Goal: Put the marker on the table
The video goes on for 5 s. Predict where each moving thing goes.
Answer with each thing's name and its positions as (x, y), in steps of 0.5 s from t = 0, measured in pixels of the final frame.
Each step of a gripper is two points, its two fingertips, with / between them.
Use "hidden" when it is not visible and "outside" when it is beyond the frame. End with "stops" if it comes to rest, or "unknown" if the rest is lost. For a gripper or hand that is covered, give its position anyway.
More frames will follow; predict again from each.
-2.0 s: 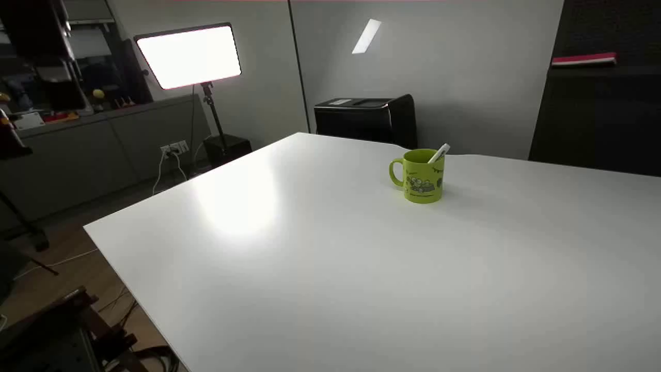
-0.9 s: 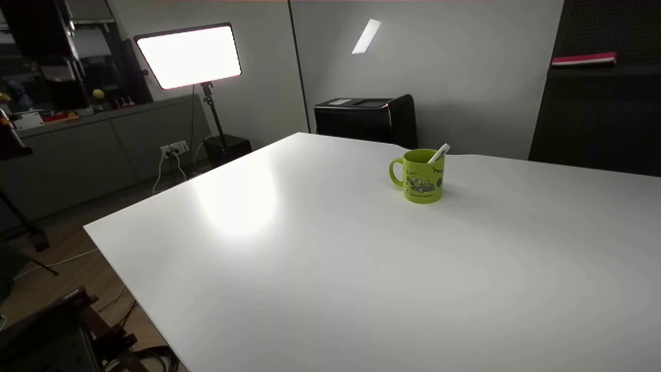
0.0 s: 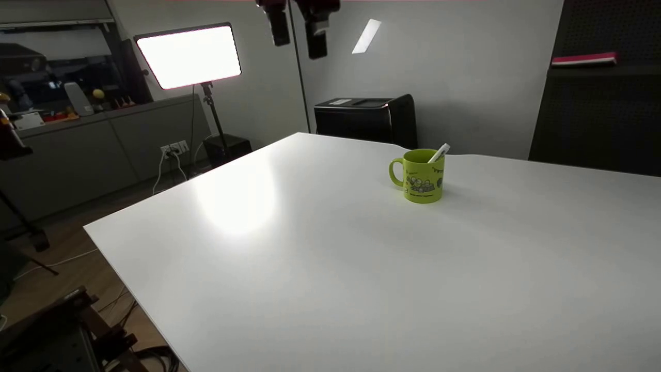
gripper: (319, 55)/(286, 43) (394, 39)/(354, 32) (394, 40)/(355, 32) (401, 60)/(362, 50) (449, 97)/(409, 84) (475, 99)/(438, 87) (473, 120)/(439, 108) (466, 140)/(435, 127) (467, 137)/(435, 124) (464, 146)/(434, 132) (462, 154)/(432, 139)

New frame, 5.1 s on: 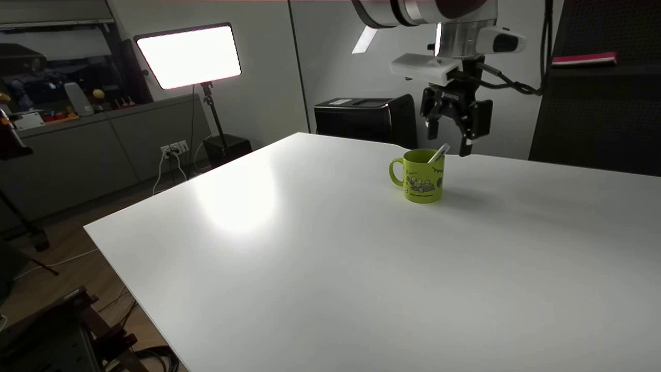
white marker with blue cap: (429, 169) (429, 169) (429, 169) (428, 169) (426, 171) (428, 166) (432, 144) (433, 110) (410, 93) (373, 106) (346, 136)
gripper: (464, 155)/(434, 140) (468, 156)/(438, 140) (465, 161)/(435, 145) (455, 163)/(440, 155) (450, 159)/(445, 156) (453, 152)/(448, 149) (457, 130)/(452, 128) (457, 90)/(451, 89) (436, 66)/(430, 66) (391, 83)/(386, 82) (365, 119)/(361, 118)

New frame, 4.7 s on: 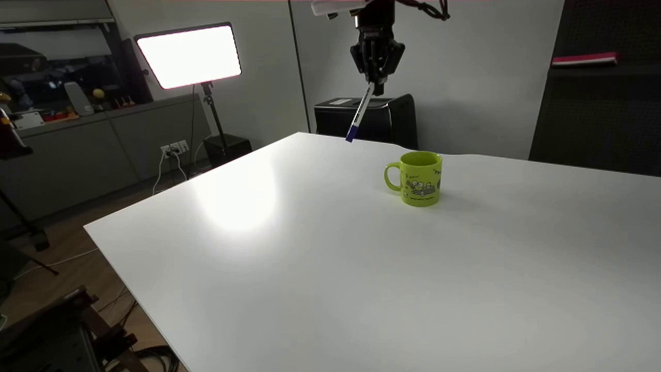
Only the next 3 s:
white marker with blue cap: (360, 113) (340, 147) (321, 172) (302, 192) (305, 205) stops
gripper: (380, 94)/(375, 94) (360, 131)/(355, 130) (342, 157)/(338, 155) (322, 176)/(318, 174) (327, 181)/(316, 176) (353, 148)/(328, 139) (362, 103)/(333, 97)

